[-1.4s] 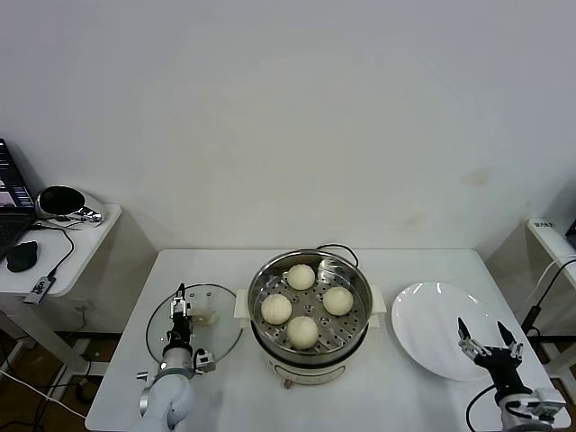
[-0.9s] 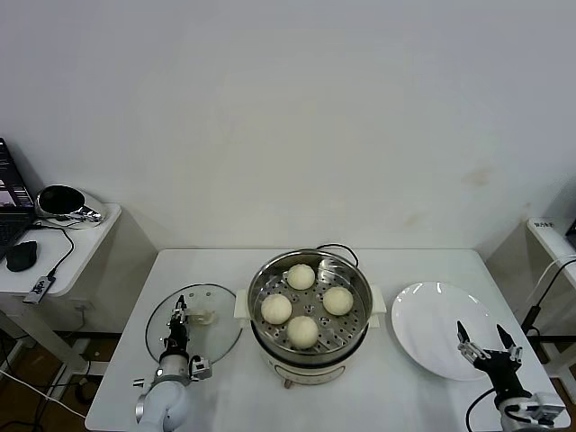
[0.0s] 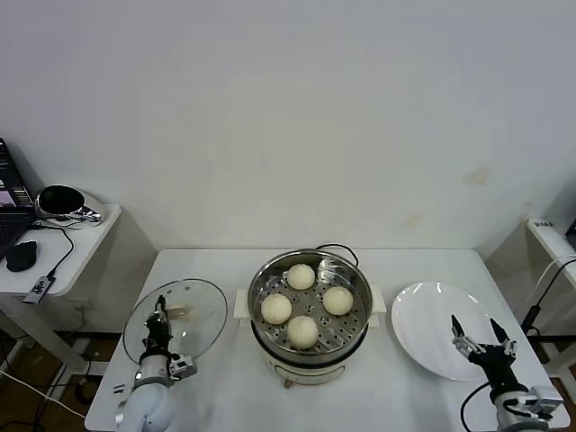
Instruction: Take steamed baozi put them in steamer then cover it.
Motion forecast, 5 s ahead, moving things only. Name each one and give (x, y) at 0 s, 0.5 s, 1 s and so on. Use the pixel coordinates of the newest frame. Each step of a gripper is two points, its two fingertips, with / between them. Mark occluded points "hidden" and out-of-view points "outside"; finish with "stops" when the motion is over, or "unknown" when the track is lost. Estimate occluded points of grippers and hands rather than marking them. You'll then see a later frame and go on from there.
glass lid with cream handle: (176, 323) (150, 296) (182, 286) (253, 287) (309, 289) (310, 294) (311, 299) stops
robot's left gripper: (167, 294)/(168, 296) (129, 270)/(130, 272) (148, 241)/(150, 243) (250, 233)/(251, 235) (296, 249)/(297, 251) (303, 256)/(303, 258) (303, 259)/(304, 261) (301, 260)/(302, 262) (302, 262)/(302, 264) (300, 265)/(300, 267) (300, 264)/(301, 272)
robot's right gripper: (490, 318)/(454, 313) (481, 318)/(446, 313) (476, 321)/(441, 316) (472, 328)/(437, 323) (469, 327)/(434, 323) (465, 327)/(431, 323) (465, 326)/(431, 322) (464, 326)/(430, 322) (464, 327)/(429, 324) stops

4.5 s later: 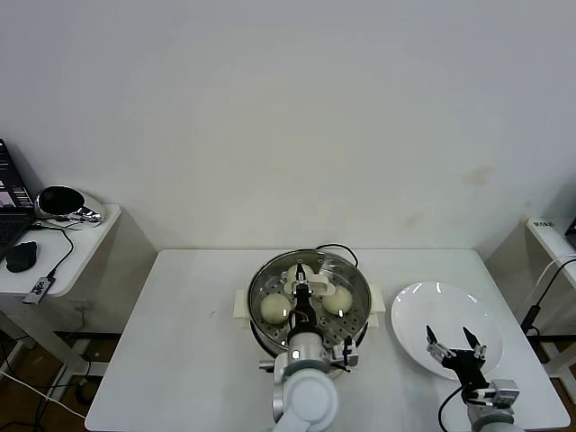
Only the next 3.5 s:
robot's left gripper: (300, 265)/(300, 267) (300, 264)/(301, 272) (300, 258)/(306, 283) (288, 254)/(300, 282) (244, 257)/(277, 281) (186, 299)/(225, 310) (172, 339)/(209, 346) (175, 345)/(212, 352)
robot's right gripper: (463, 327)/(429, 324) (460, 328)/(426, 325) (460, 329)/(426, 326) (458, 330)/(425, 327) (449, 338)/(415, 337) (445, 340)/(409, 341) (442, 344)/(406, 348) (444, 343)/(407, 347)

